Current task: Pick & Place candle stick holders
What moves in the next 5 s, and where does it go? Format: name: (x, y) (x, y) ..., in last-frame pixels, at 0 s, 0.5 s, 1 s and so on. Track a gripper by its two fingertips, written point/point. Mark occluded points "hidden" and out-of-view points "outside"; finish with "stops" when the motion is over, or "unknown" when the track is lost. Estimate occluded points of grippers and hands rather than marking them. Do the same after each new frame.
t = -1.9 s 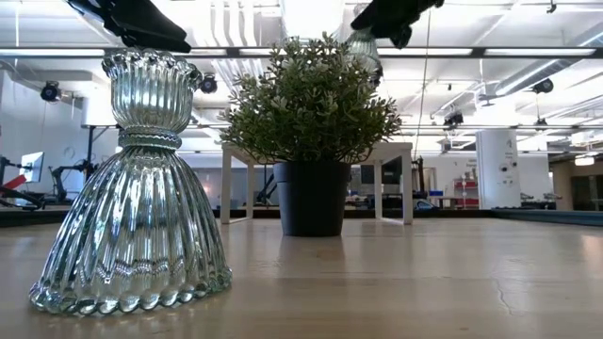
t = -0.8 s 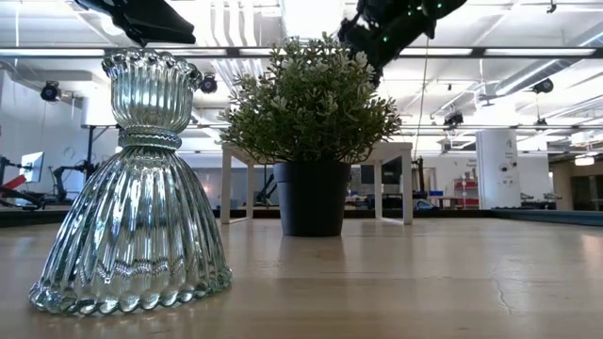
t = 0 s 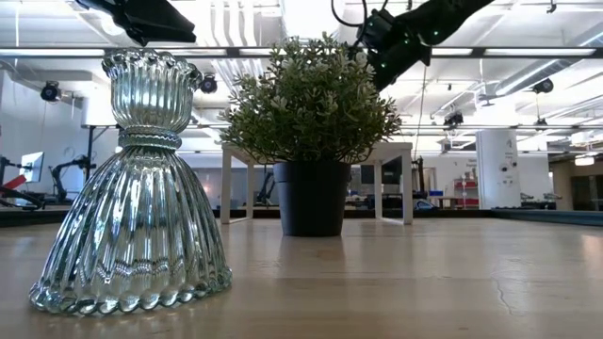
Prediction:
robot's left gripper: (193, 32)/(191, 22) (193, 32)/(191, 21) (193, 32)/(191, 21) (193, 32)/(191, 21) (193, 32)/(191, 21) (193, 32)/(191, 22) (193, 31)/(191, 22) (193, 32)/(190, 23) (195, 43)/(179, 27) (175, 88)/(133, 71) (155, 81)/(80, 53)
robot's right gripper: (328, 112)/(330, 115) (329, 117)/(330, 120) (328, 119)/(330, 122) (329, 119)/(330, 122) (328, 119)/(330, 123) (327, 114)/(329, 119) (331, 97)/(335, 103) (348, 24)/(349, 35) outside outside outside

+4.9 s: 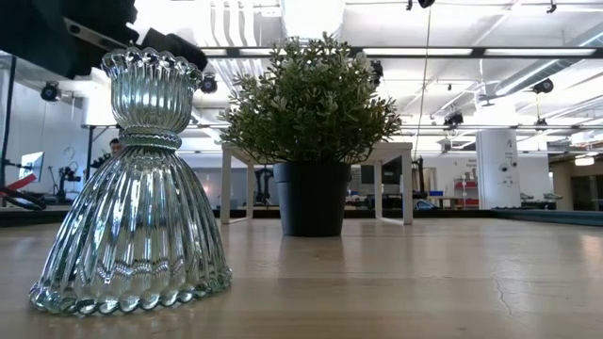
ribbed glass candle holder: (134, 186) (134, 186) (134, 186) (134, 186) (138, 186) (112, 174) (143, 136) (224, 87) hidden hidden hidden
robot's left gripper: (156, 82)/(89, 58) (168, 94)/(79, 60) (191, 118)/(103, 87) (196, 107)/(109, 74) (200, 98)/(109, 61) (190, 93)/(116, 69) outside (260, 6)/outside (277, 58)/(282, 52) (293, 86)/(299, 82) (296, 102)/(303, 100)
robot's right gripper: outside outside/(384, 1) (399, 25)/(409, 28) (427, 52)/(438, 57) (428, 52)/(439, 57) (428, 52)/(439, 57) (428, 52)/(439, 57) (428, 53)/(439, 57) (428, 54)/(439, 58) (429, 58)/(439, 61) (430, 61)/(440, 64)

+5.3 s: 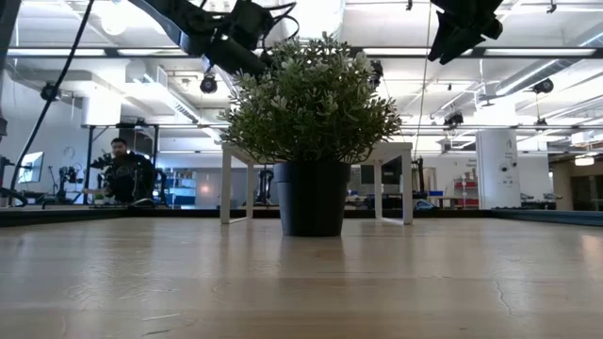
robot's left gripper: (299, 107)/(306, 104) (301, 111)/(308, 107) (296, 115)/(310, 109) (276, 83)/(290, 74) (224, 10)/outside outside (144, 25)/outside (113, 47)/outside (97, 70)/(60, 22) (69, 91)/(15, 36) outside
robot's right gripper: (430, 61)/(440, 64) (430, 61)/(440, 64) (430, 62)/(440, 65) (430, 62)/(440, 65) (428, 56)/(432, 63) (437, 25)/(430, 43) (446, 19)/(438, 38) (455, 20)/(447, 37) (467, 43)/(465, 55) (468, 69)/(474, 76) (468, 71)/(474, 78)

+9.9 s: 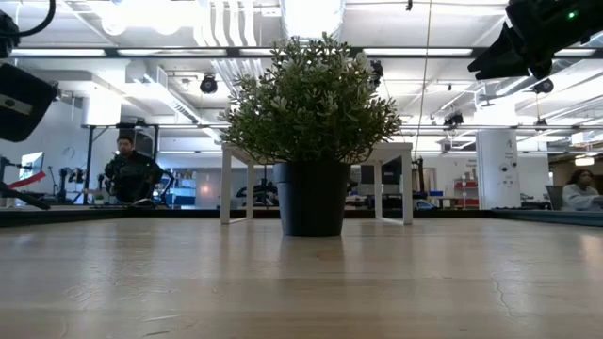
slim black candlestick holder: hidden (3, 146) (119, 24) (187, 21) (228, 44) (251, 64) (258, 79) (257, 89) (256, 98) (255, 104) (256, 104)
robot's left gripper: outside outside outside outside (232, 28)/(232, 28) (260, 42)/(260, 42) (259, 58)/(259, 58) (255, 79)/(255, 79) (254, 86)/(254, 85) stops

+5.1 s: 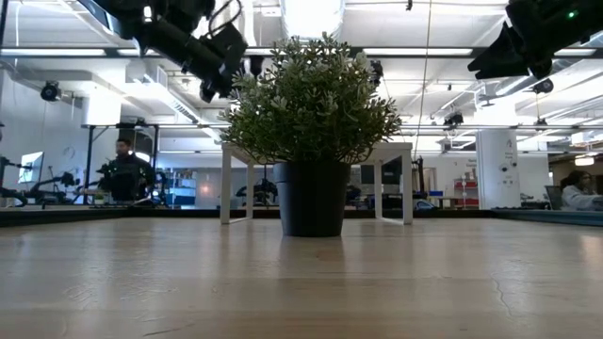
robot's left gripper: (257, 92)/(258, 91) (256, 92)/(259, 90) (238, 90)/(244, 85) (191, 46)/(184, 30) (171, 89)/(166, 75) (170, 108)/(166, 94) (168, 115)/(165, 100) stops
robot's right gripper: (467, 70)/(474, 78) (467, 70)/(474, 78) (467, 70)/(474, 78) (467, 70)/(474, 78) (467, 70)/(474, 78) (465, 65)/(471, 73) (438, 14)/(442, 27) outside/(435, 21) outside/(534, 22) outside outside

